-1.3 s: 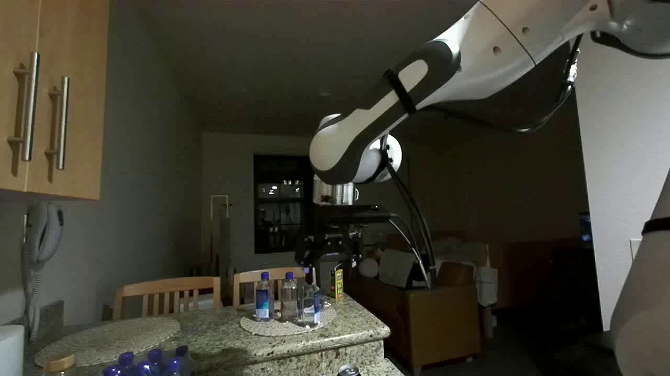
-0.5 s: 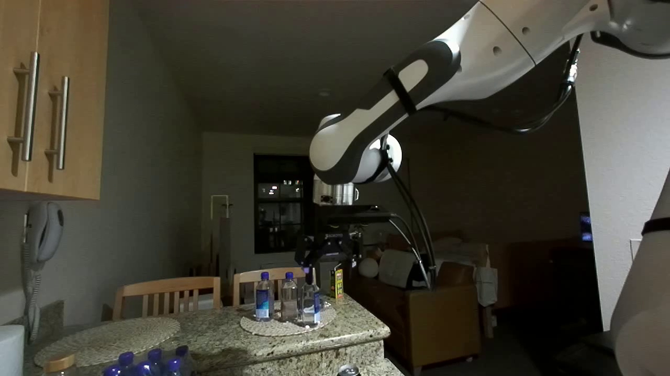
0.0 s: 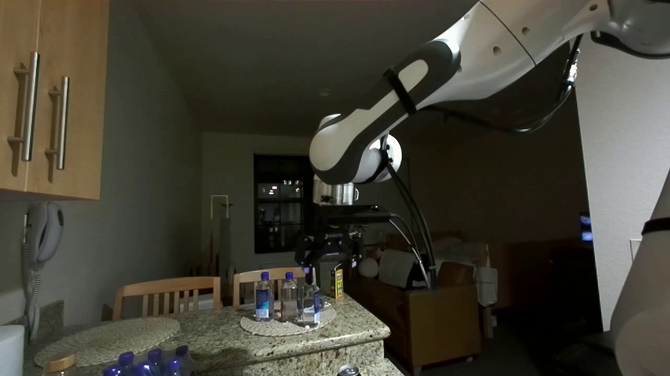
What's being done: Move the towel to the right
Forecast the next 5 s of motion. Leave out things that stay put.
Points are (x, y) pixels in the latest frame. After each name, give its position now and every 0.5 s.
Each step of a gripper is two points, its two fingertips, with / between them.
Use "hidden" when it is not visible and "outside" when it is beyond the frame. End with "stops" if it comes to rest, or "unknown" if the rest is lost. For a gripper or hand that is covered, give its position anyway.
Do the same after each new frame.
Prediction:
gripper: (347, 277)/(311, 283) (347, 277)/(311, 283) (347, 277)/(311, 283) (334, 279)/(295, 283) (309, 293)/(268, 295) (294, 322)/(253, 324) (293, 341)/(252, 345) (296, 356)/(254, 361) outside outside outside

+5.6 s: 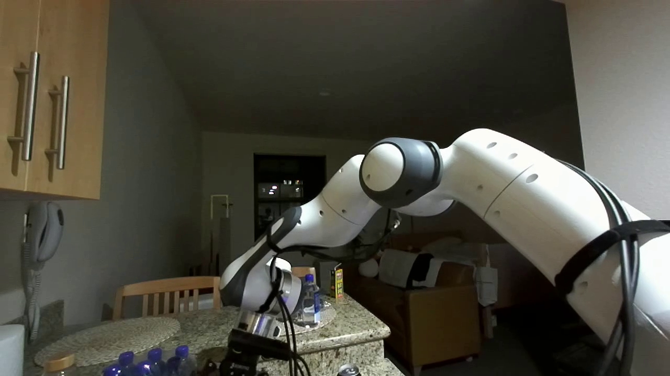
grey towel: hidden hidden hidden hidden hidden (291, 355) (310, 354) (331, 352) (341, 351) (358, 353) (366, 353)
gripper: outside outside outside outside outside (257, 352)/(254, 352) (303, 335)/(301, 335) (322, 331)/(320, 332) (329, 324)/(327, 325) (356, 334)/(354, 335) (367, 331)/(365, 331)

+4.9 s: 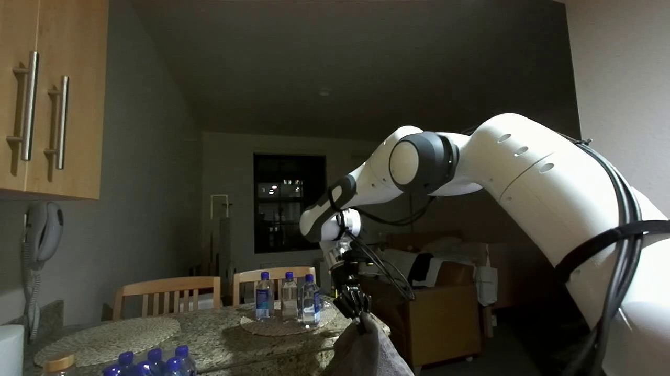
gripper: (367, 333)/(365, 333) (369, 328)/(367, 328) (368, 343)/(366, 344) (369, 350)/(367, 350) (372, 355)/(369, 355) (375, 350)/(360, 354) (371, 334)/(348, 339) (366, 328)/(344, 333) (356, 312)/(335, 317) (342, 303)/(322, 308) (334, 292)/(313, 296)

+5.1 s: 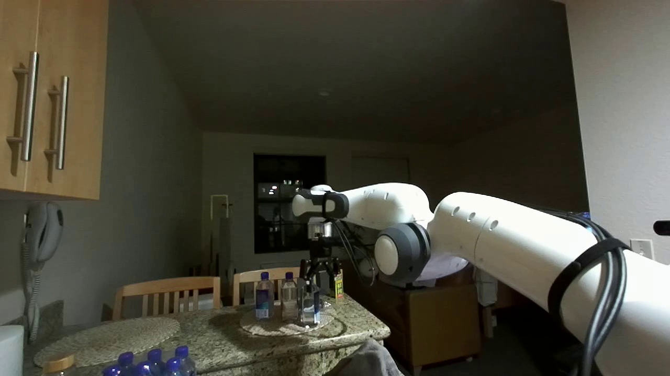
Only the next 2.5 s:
gripper: (332, 288)/(311, 292) (328, 272)/(307, 276) (330, 252)/(309, 255) (334, 246)/(314, 249) (334, 240)/(314, 243) (334, 240)/(314, 243)

